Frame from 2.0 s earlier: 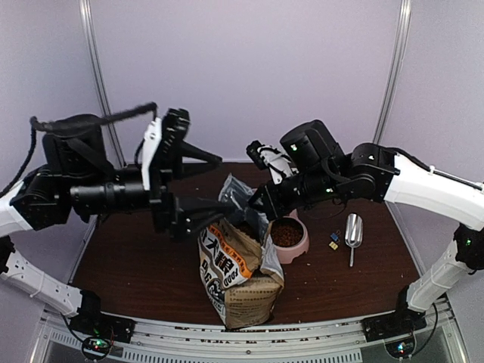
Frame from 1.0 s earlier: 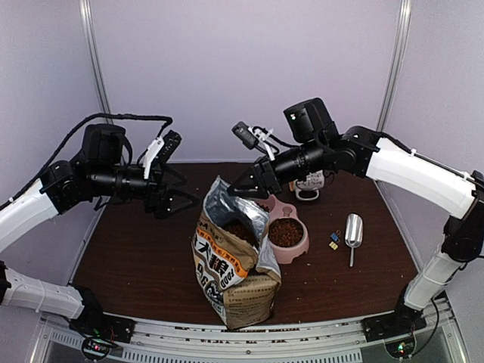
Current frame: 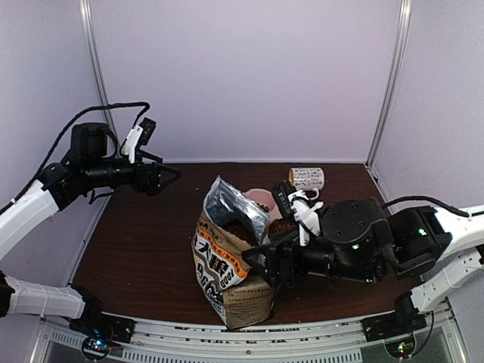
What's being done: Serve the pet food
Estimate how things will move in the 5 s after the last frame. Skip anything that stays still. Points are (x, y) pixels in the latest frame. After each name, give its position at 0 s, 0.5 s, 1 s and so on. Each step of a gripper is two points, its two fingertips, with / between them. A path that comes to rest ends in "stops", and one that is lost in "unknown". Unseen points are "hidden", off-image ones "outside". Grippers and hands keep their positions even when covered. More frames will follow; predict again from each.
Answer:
dog food bag: (236, 256) (244, 253) (253, 250) (258, 249) (258, 249) (256, 253) (250, 259) stops
robot's left gripper: (162, 162)/(180, 174) (162, 160)/(179, 175) (192, 173)/(197, 194) (219, 181)/(220, 190) (228, 195)/(228, 197) (210, 206)/(210, 206) (196, 217)/(196, 217) (195, 217)/(195, 217) (195, 218)/(195, 218) (201, 208)/(199, 218) (206, 215)/(206, 216)
robot's right gripper: (243, 255)/(270, 240) (250, 251)/(255, 249) (295, 228)/(296, 227) (296, 228)/(296, 228) (296, 228)/(296, 228) (305, 225)/(306, 225) (302, 224)/(302, 223) (258, 216)/(266, 193) (212, 221)/(218, 209) (215, 219)/(215, 218) (216, 218)/(216, 218)

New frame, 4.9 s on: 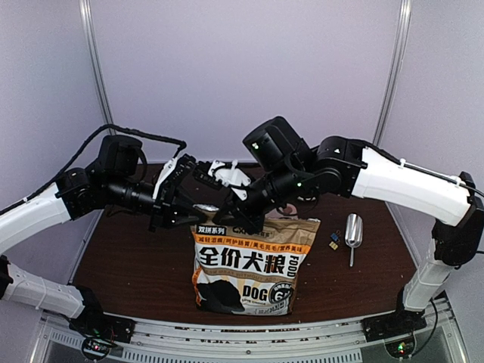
dog food bag: (250, 259) (250, 259) (251, 261) (250, 262) (249, 264) (250, 262) (251, 262) (256, 259) (260, 258) (260, 263) (260, 263)
robot's left gripper: (206, 214)/(206, 218) (206, 214)/(206, 215) (179, 190)/(187, 201) (182, 203)/(191, 199) (184, 220)/(197, 215) (152, 196)/(168, 206) (153, 190)/(167, 209) (171, 197)/(185, 217) (194, 212)/(203, 227) (212, 199)/(220, 223) (225, 214)/(225, 215)
robot's right gripper: (216, 218)/(216, 218) (225, 216)/(226, 216) (232, 217)/(232, 216) (224, 218)/(225, 218) (222, 219)/(222, 219) (215, 217)/(222, 194) (200, 246)/(207, 214) (216, 218)/(216, 218) (230, 211)/(230, 211) (225, 224)/(225, 223) (231, 224)/(233, 220)

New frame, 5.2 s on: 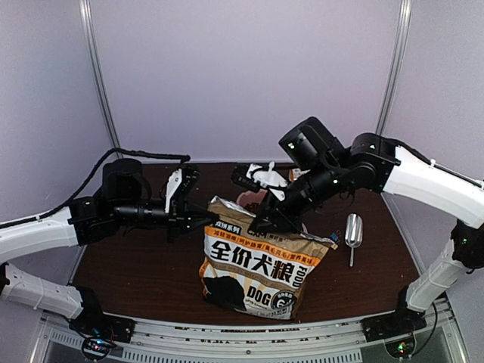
dog food bag: (259, 262) (251, 260) (242, 258) (238, 257) (237, 258) (237, 258) (237, 260) stops
robot's left gripper: (217, 216)/(217, 216) (200, 215)/(200, 215) (192, 216)/(192, 216) (191, 217)/(191, 217) (181, 199)/(188, 217) (167, 195)/(177, 202) (167, 214)/(178, 211) (174, 231)/(182, 224) (181, 230)/(185, 224) (185, 224)/(185, 224) (184, 225)/(184, 225)
robot's right gripper: (252, 226)/(255, 219) (280, 233)/(283, 225) (279, 226)/(279, 225) (289, 227)/(289, 225) (260, 223)/(272, 198) (219, 225)/(222, 216) (212, 229)/(212, 229) (209, 234)/(209, 233) (209, 238)/(209, 237) (212, 257)/(220, 230) (263, 202)/(285, 183)

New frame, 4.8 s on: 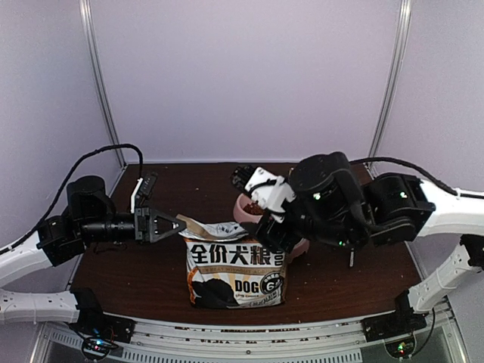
robot's left gripper: (184, 224)/(184, 224) (184, 224)/(184, 224) (183, 224)/(183, 224) (183, 223)/(183, 223) (179, 228)/(179, 228) (183, 223)/(183, 224) (183, 224)/(183, 224) (183, 224)/(183, 224) (184, 224)/(184, 224) (183, 226)/(183, 226) (186, 237)/(186, 237)
robot's right gripper: (242, 224)/(262, 194) (290, 224)/(306, 206) (287, 250)/(300, 228) (277, 233)/(286, 219) (281, 235)/(281, 234) (289, 237)/(299, 223) (302, 225)/(307, 231) (296, 219)/(300, 238) (278, 226)/(283, 244) (276, 236)/(277, 237) (286, 239)/(286, 240)

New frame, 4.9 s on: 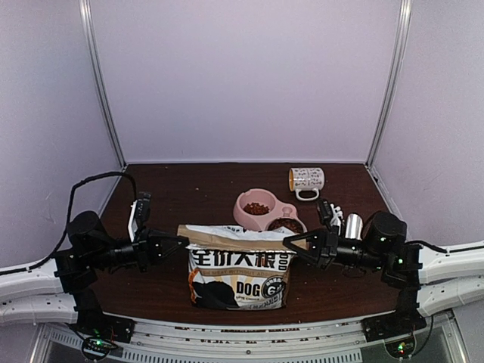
robot's left gripper: (185, 237)/(185, 237) (170, 203)/(175, 210) (186, 213)/(196, 229) (197, 224)/(199, 232) (196, 235)/(196, 235) (195, 227)/(195, 227) (192, 224)/(192, 224) stops
robot's right gripper: (286, 240)/(286, 240) (291, 234)/(291, 234) (290, 234)/(290, 234) (290, 234)/(290, 234) (296, 236)/(296, 236) (297, 220)/(300, 220) (295, 207)/(303, 202) (286, 222)/(292, 218) (289, 241)/(296, 238) (289, 200)/(296, 198) (283, 226)/(288, 225)

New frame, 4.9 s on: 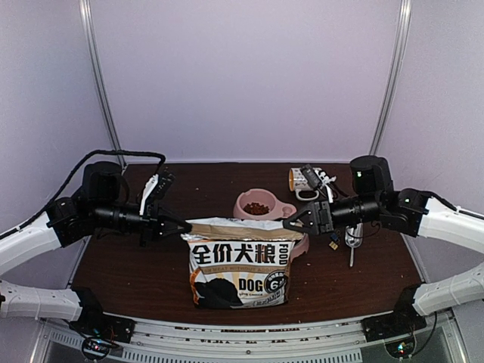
robot's right gripper: (284, 225)/(288, 224) (280, 230)/(285, 228) (278, 232)/(280, 230) (288, 238)/(289, 238) (294, 211)/(299, 205) (248, 223)/(258, 204) (226, 237)/(235, 217) (232, 232)/(235, 224) (233, 232)/(235, 225) (222, 233)/(227, 222) (215, 225)/(216, 223)

